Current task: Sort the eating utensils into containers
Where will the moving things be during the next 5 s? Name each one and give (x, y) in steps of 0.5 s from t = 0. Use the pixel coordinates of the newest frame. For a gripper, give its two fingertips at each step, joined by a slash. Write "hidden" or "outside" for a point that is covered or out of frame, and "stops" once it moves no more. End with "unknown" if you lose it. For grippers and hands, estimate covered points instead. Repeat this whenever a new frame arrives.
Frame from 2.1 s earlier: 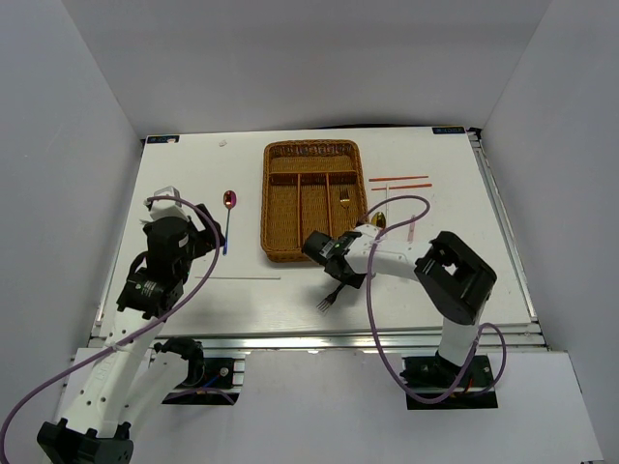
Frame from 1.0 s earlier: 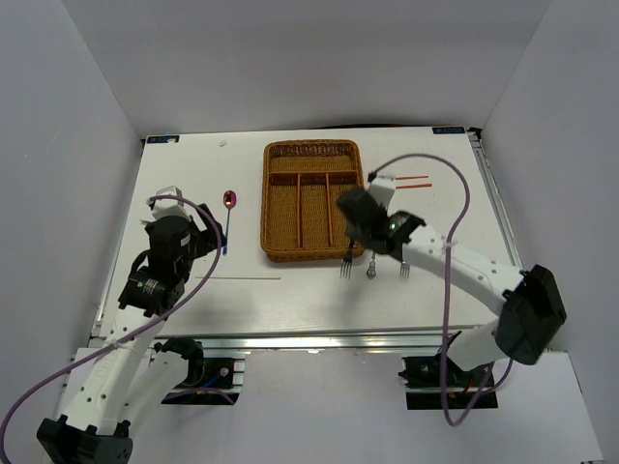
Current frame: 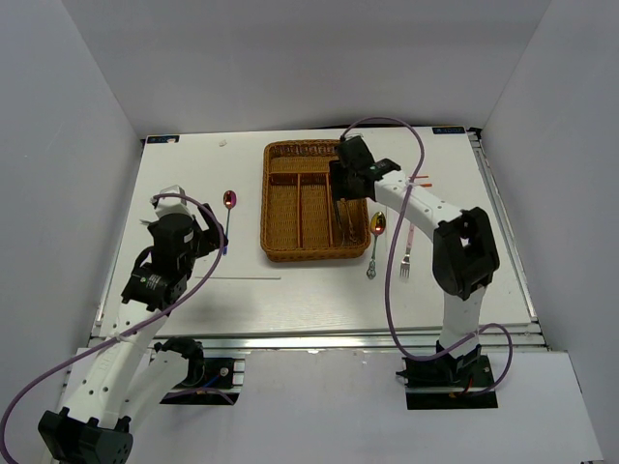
ornate gold and silver spoon: (375, 242) (375, 242) (375, 242) (375, 242) (373, 242) (373, 242) (375, 242) (376, 243) (377, 243) (368, 219) (334, 204)
robot's right gripper: (338, 195)/(357, 193) (367, 232)/(379, 233) (377, 238)/(387, 239) (378, 240)/(386, 242) (379, 239)/(388, 241) (375, 244)/(383, 246) (373, 243)/(381, 245) (376, 242)/(377, 242) (378, 244)/(378, 244) (375, 212)/(375, 212) (323, 199)/(323, 199)

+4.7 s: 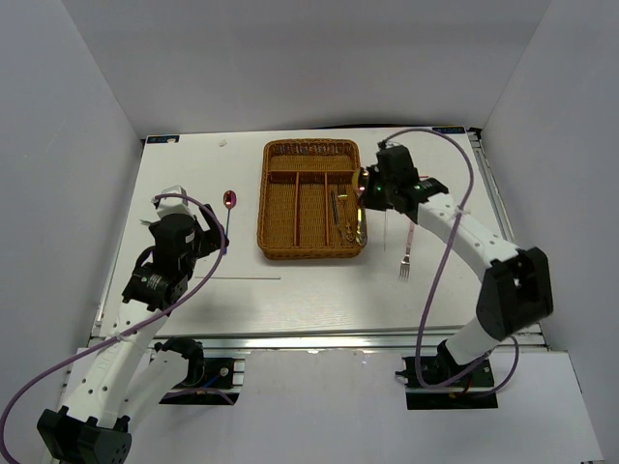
ornate gold and silver spoon: (360, 202) (318, 206) (313, 211) stops
iridescent purple spoon: (228, 218) (228, 218) (228, 218) (228, 218) (228, 218) (229, 218) (231, 212) (268, 202) (309, 205) (315, 212) (315, 213)
robot's left gripper: (188, 237)/(221, 227) (188, 238)/(221, 228) (191, 239)/(223, 229) (214, 216)/(239, 209) (219, 217)/(232, 214) (226, 220)/(227, 220) (227, 223)/(227, 223) (272, 197)/(272, 197) (318, 203)/(318, 203) (308, 206)/(318, 205) (260, 195)/(290, 188)
robot's right gripper: (359, 202)/(359, 202) (317, 204)/(317, 204) (309, 200)/(317, 201) (336, 201)/(355, 200) (350, 239)/(371, 235) (352, 243)/(375, 237) (360, 243)/(385, 236) (367, 240)/(395, 236) (373, 242)/(401, 239) stops

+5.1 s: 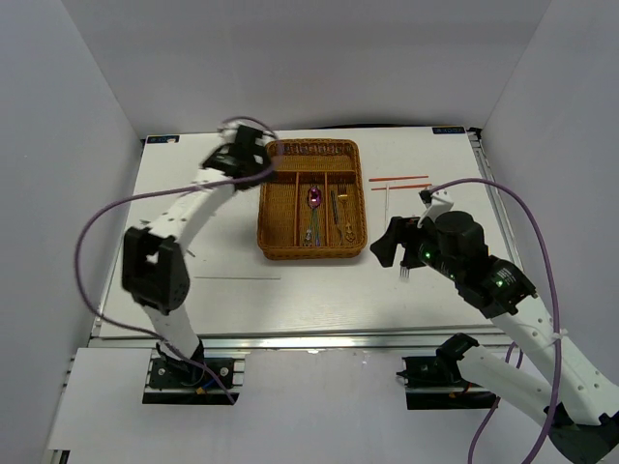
iridescent teal fork: (167, 238) (167, 238) (167, 238) (172, 232) (244, 185) (273, 206) (282, 212) stops
pink-handled fork: (408, 247) (408, 247) (408, 247) (408, 247) (408, 247) (408, 247) (408, 247) (408, 247) (408, 247) (404, 246) (351, 210)
robot's left gripper: (235, 187)/(265, 177) (147, 228)/(167, 210) (164, 240)/(173, 231) (172, 231)/(172, 231) (244, 181)/(244, 181) (276, 200)/(276, 200) (270, 206)/(285, 204) (223, 203)/(256, 199) (199, 240)/(232, 233) (197, 239)/(230, 232) (185, 238)/(219, 227)
robot's right gripper: (372, 246)/(400, 242) (362, 255)/(389, 249) (352, 261)/(377, 253) (351, 260)/(375, 252) (363, 255)/(390, 249) (368, 261)/(395, 255) (372, 255)/(401, 254) (399, 241)/(427, 248) (403, 238)/(422, 242) (409, 248)/(411, 249) (338, 205)/(340, 205)

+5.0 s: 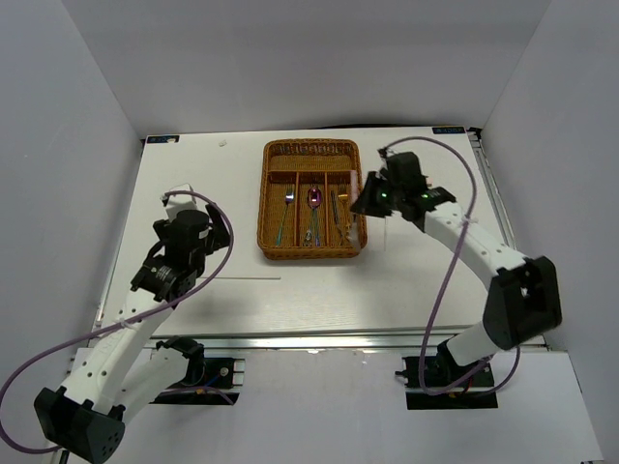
pink-handled fork: (354, 211) (307, 202) (284, 202) (282, 212) stops
white chopstick: (238, 278) (238, 278) (238, 278) (238, 278) (238, 278) (238, 279) (235, 280) (229, 243) (283, 165) (306, 152) (311, 154)
robot's left gripper: (186, 238)/(220, 227) (183, 240)/(216, 229) (183, 240)/(216, 229) (149, 247)/(180, 225) (118, 257)/(144, 227) (128, 251)/(156, 224) (123, 254)/(150, 226) (120, 255)/(147, 226) (121, 253)/(148, 225) (125, 251)/(153, 223) (129, 249)/(157, 222)
robot's right gripper: (352, 209)/(354, 210) (284, 194)/(286, 194) (276, 190)/(288, 192) (242, 226)/(259, 213) (237, 274)/(243, 255) (248, 284)/(249, 277) (244, 286)/(244, 286) (235, 253)/(235, 253) (291, 162)/(291, 162) (307, 153)/(307, 153) (308, 147)/(308, 148)

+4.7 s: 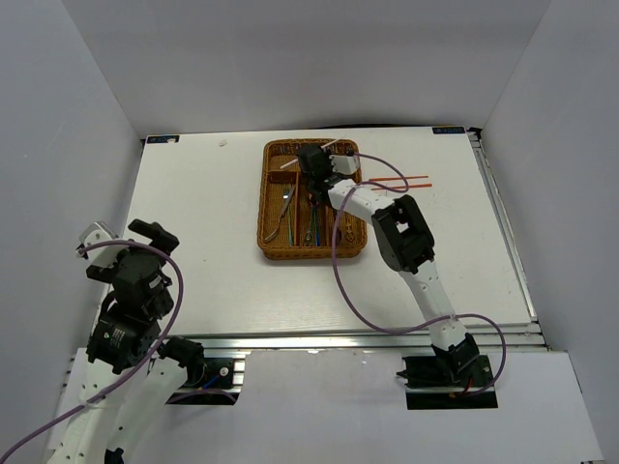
white chopstick: (386, 217) (386, 217) (386, 217) (386, 217) (386, 217) (386, 216) (381, 201) (354, 160) (319, 157) (311, 160) (310, 163)
robot's left gripper: (126, 250)/(154, 223) (130, 248)/(158, 222) (133, 247)/(162, 221) (134, 246)/(163, 221) (145, 243)/(176, 220) (146, 242)/(177, 221) (145, 243)/(176, 221) (146, 242)/(178, 221) (150, 241)/(182, 220) stops
robot's right gripper: (307, 156)/(307, 156) (308, 142)/(309, 149) (304, 132)/(316, 154) (375, 134)/(398, 144) (383, 188)/(392, 189) (383, 198)/(384, 198) (387, 196)/(387, 196) (333, 139)/(333, 139) (295, 133)/(295, 133) (295, 143)/(298, 136) (320, 116)/(345, 105)

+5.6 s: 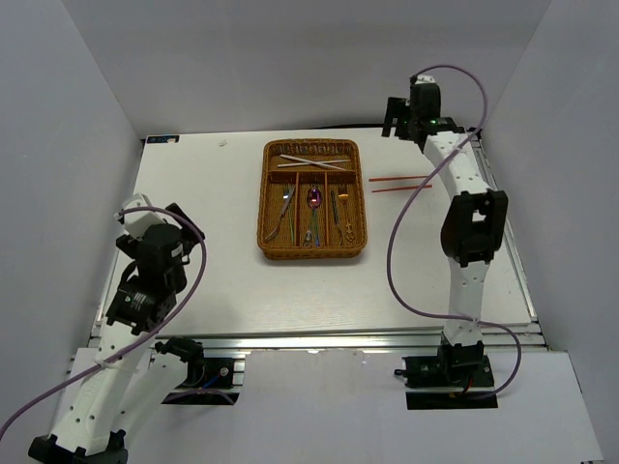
orange chopstick: (402, 188) (402, 188) (402, 188) (402, 188) (404, 189) (405, 190) (405, 190) (405, 190) (405, 190) (401, 196) (395, 204)
robot's right gripper: (389, 130)/(416, 133) (403, 171)/(427, 181) (415, 176)/(430, 192) (420, 181)/(430, 194) (433, 188)/(438, 193) (432, 191)/(445, 205) (427, 180)/(446, 191) (410, 182)/(427, 176) (400, 190)/(404, 187) (399, 192)/(399, 192) (386, 206)/(386, 206)

